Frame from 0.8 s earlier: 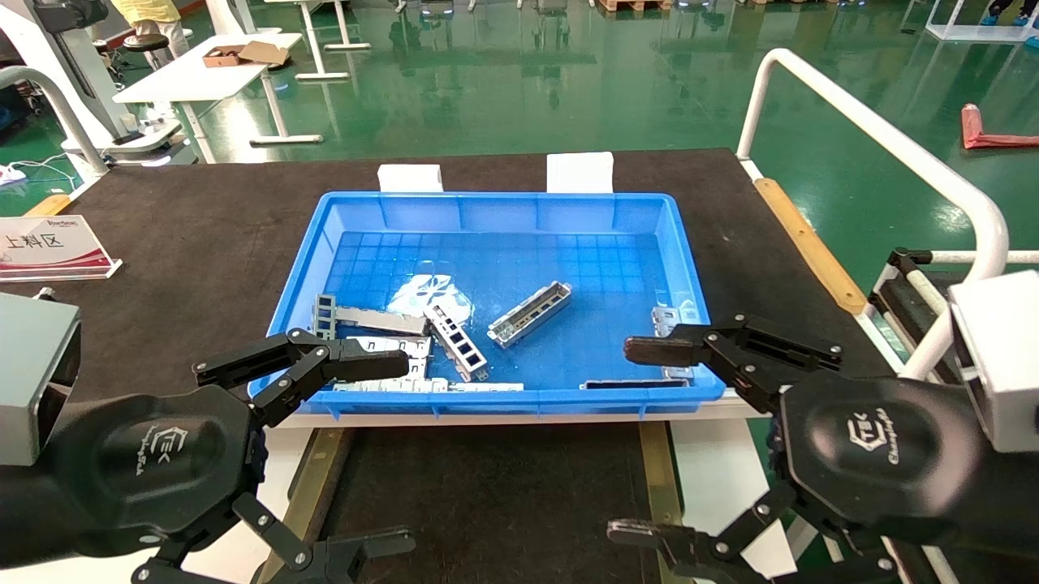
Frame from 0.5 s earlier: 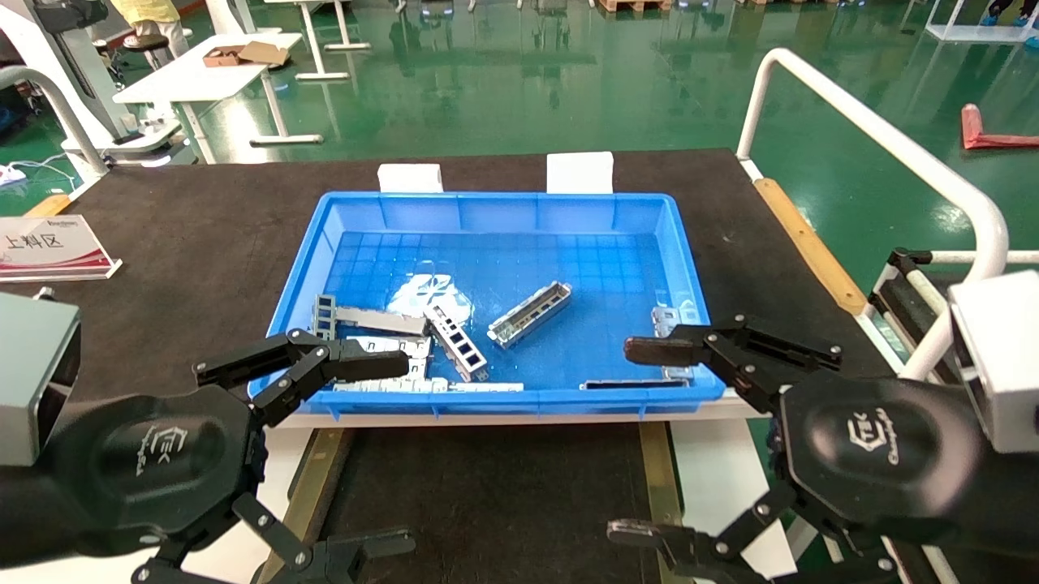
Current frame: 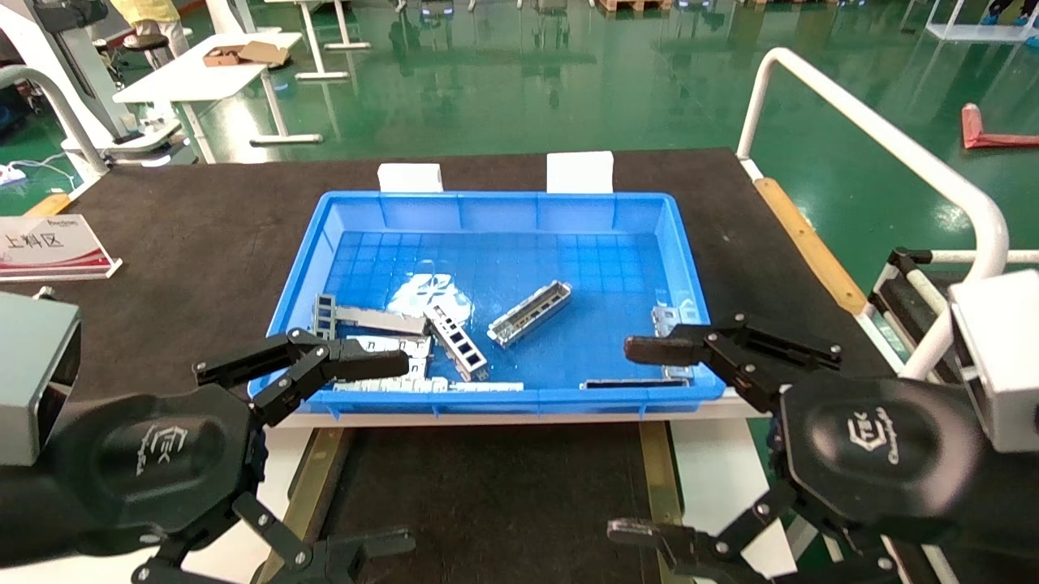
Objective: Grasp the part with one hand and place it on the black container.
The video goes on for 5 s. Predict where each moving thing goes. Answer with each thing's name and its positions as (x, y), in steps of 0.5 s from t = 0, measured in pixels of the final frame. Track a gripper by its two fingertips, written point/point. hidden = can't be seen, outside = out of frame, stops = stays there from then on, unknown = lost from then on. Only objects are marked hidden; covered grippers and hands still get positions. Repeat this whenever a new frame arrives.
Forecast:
silver metal part: (529, 313) (529, 313) (529, 313) (529, 313) (529, 313) (529, 313) (529, 313) (529, 313) (530, 313) (538, 294) (561, 277)
robot's left gripper: (357, 517)/(362, 365) (357, 517)/(363, 365) (365, 506)/(368, 359) (432, 422)/(418, 312) (520, 330)/(490, 261) (556, 310)/(521, 261) (541, 318)/(504, 276) (532, 318)/(495, 282) (525, 318)/(499, 295) (520, 304)/(508, 294) (554, 265)/(543, 256)
robot's right gripper: (646, 518)/(653, 375) (646, 518)/(653, 375) (647, 518)/(653, 375) (647, 518)/(653, 375) (647, 518)/(653, 375) (647, 518)/(653, 375) (647, 518)/(653, 375) (643, 512)/(649, 378) (629, 486)/(635, 394) (621, 454)/(624, 419) (621, 440)/(621, 432)

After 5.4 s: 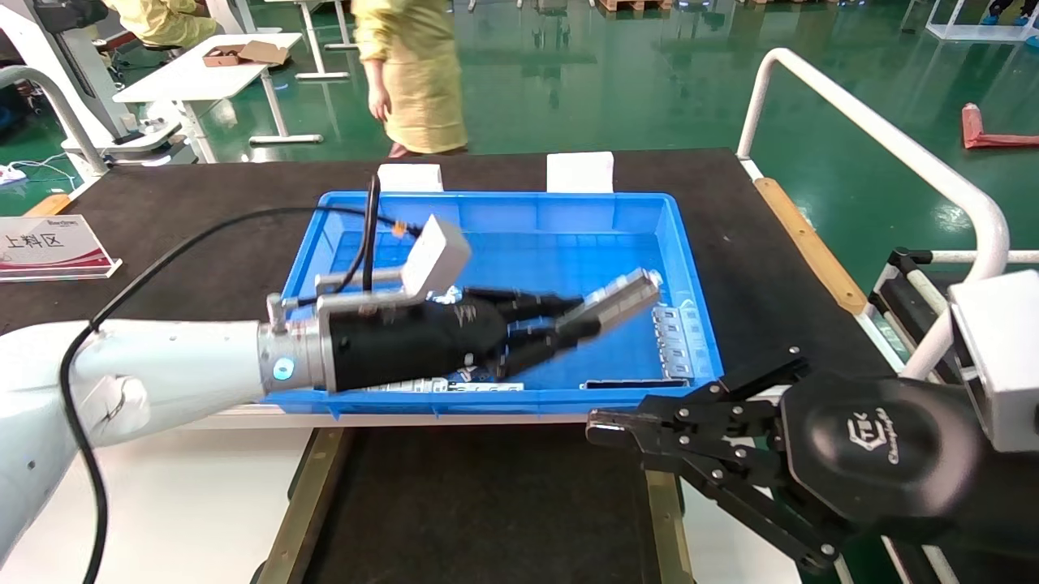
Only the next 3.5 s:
silver metal part: (604, 310) (595, 473) (536, 503) (513, 482) stops
robot's left gripper: (574, 314)/(565, 301) (554, 463)/(547, 447) (507, 495)/(496, 487) (495, 477)/(483, 475) (495, 476)/(484, 478) (495, 478)/(483, 480) (500, 479)/(484, 482) (501, 498)/(470, 492)
robot's right gripper: (621, 439)/(621, 432) (621, 439)/(621, 432) (621, 439)/(621, 432) (621, 439)/(621, 432) (621, 439)/(621, 432) (621, 439)/(621, 432) (621, 447)/(623, 425) (626, 476)/(631, 401)

